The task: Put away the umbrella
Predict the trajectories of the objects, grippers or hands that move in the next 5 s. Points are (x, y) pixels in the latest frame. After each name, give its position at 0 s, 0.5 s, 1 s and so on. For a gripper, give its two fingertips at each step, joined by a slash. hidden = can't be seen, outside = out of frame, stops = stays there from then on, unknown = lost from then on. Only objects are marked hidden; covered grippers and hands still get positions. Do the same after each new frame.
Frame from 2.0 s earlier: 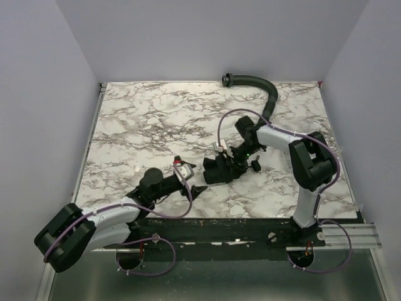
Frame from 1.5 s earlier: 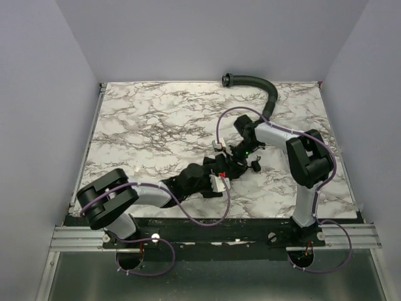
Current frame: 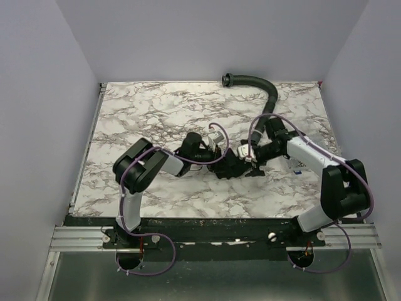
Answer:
black folded umbrella: (237, 167) (238, 167) (237, 169) (237, 173) (240, 181) (244, 182) (246, 179) (246, 178) (245, 178) (243, 180) (240, 182)
robot's left gripper: (228, 171)/(229, 172) (229, 172)/(230, 173) (208, 172)/(220, 182) (208, 172)/(217, 191) (228, 174)/(231, 197) (236, 187)/(237, 191) (235, 184)/(236, 187) (237, 184)/(238, 187) (232, 183)/(236, 186) (197, 166)/(211, 177) (220, 172)/(226, 195)
robot's right gripper: (245, 175)/(238, 154) (239, 171)/(237, 166) (236, 176)/(234, 171) (237, 181)/(235, 177) (240, 190)/(239, 186) (244, 190)/(242, 182) (251, 171)/(247, 149) (251, 190)/(243, 171) (245, 187)/(241, 177) (242, 188)/(238, 180) (239, 192)/(237, 185)

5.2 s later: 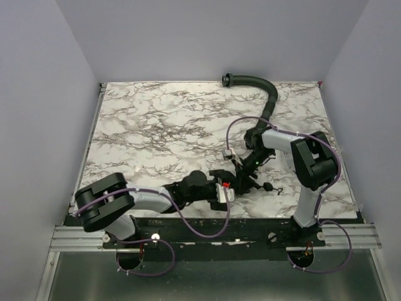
black folded umbrella: (239, 182) (244, 182) (248, 182) (248, 180) (247, 183) (243, 183) (238, 183) (238, 181) (239, 180) (243, 176) (245, 176)
robot's left gripper: (229, 176)/(231, 199) (235, 189)/(235, 194) (241, 186)/(242, 191) (240, 184)/(242, 189) (240, 188)/(241, 190) (228, 182)/(231, 186) (206, 160)/(217, 174) (222, 175)/(225, 198) (229, 179)/(229, 185) (234, 178)/(235, 183) (236, 180)/(238, 183)
robot's right gripper: (240, 194)/(238, 188) (244, 194)/(242, 186) (255, 163)/(254, 146) (258, 194)/(251, 173) (248, 192)/(244, 181) (239, 189)/(237, 181) (238, 189)/(236, 183) (238, 189)/(236, 183) (237, 188)/(236, 183) (246, 174)/(245, 155) (255, 179)/(250, 157)

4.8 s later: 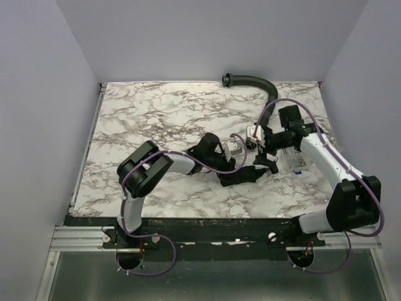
robot's left gripper: (235, 178)/(237, 182) (237, 183)/(238, 186) (228, 179)/(235, 186) (202, 163)/(213, 178) (222, 177)/(227, 195) (221, 181)/(226, 195) (219, 203)/(224, 209) (220, 195)/(227, 201) (225, 195)/(229, 198) (227, 193)/(232, 198) (229, 196)/(229, 196)
robot's right gripper: (253, 163)/(252, 141) (253, 191)/(246, 171) (245, 185)/(243, 180) (241, 185)/(240, 180) stops

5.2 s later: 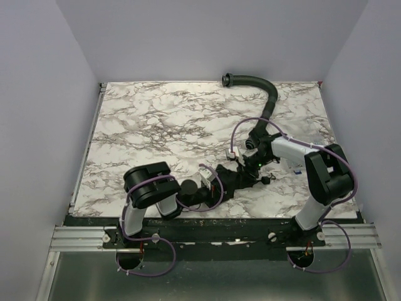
robot's left gripper: (229, 197)/(229, 197) (226, 199)/(226, 199) (225, 197)/(225, 198) (220, 193)/(220, 193) (216, 190)/(216, 190) (208, 188)/(217, 201) (227, 190)/(234, 205) (231, 186)/(240, 198) (235, 185)/(241, 190) (229, 188)/(237, 196) (236, 188)/(239, 189)

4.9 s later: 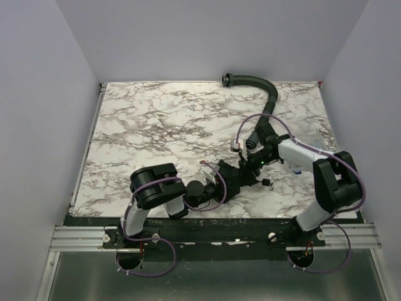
robot's left gripper: (236, 188)/(239, 190) (229, 194)/(230, 194) (234, 187)/(234, 187) (227, 190)/(230, 194) (208, 163)/(218, 184) (219, 168)/(219, 190) (225, 178)/(225, 185) (229, 182)/(230, 185) (231, 182)/(232, 185) (232, 183)/(233, 186) (226, 177)/(231, 184)
robot's right gripper: (237, 182)/(237, 177) (236, 183)/(236, 178) (235, 182)/(235, 178) (235, 182)/(235, 179) (236, 182)/(235, 179) (237, 184)/(236, 180) (237, 184)/(236, 181) (240, 185)/(237, 172) (245, 188)/(240, 172) (244, 183)/(243, 178) (241, 185)/(240, 179)

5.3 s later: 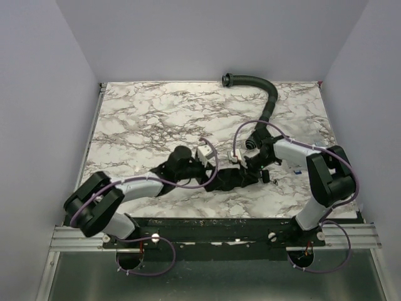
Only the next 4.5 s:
robot's left gripper: (215, 169)/(225, 182) (204, 167)/(215, 178) (206, 167)/(216, 183) (219, 162)/(227, 178) (220, 160)/(227, 175) (216, 161)/(224, 175) (215, 166)/(220, 176) (213, 166)/(221, 182) (215, 160)/(223, 175) (205, 153)/(214, 166)

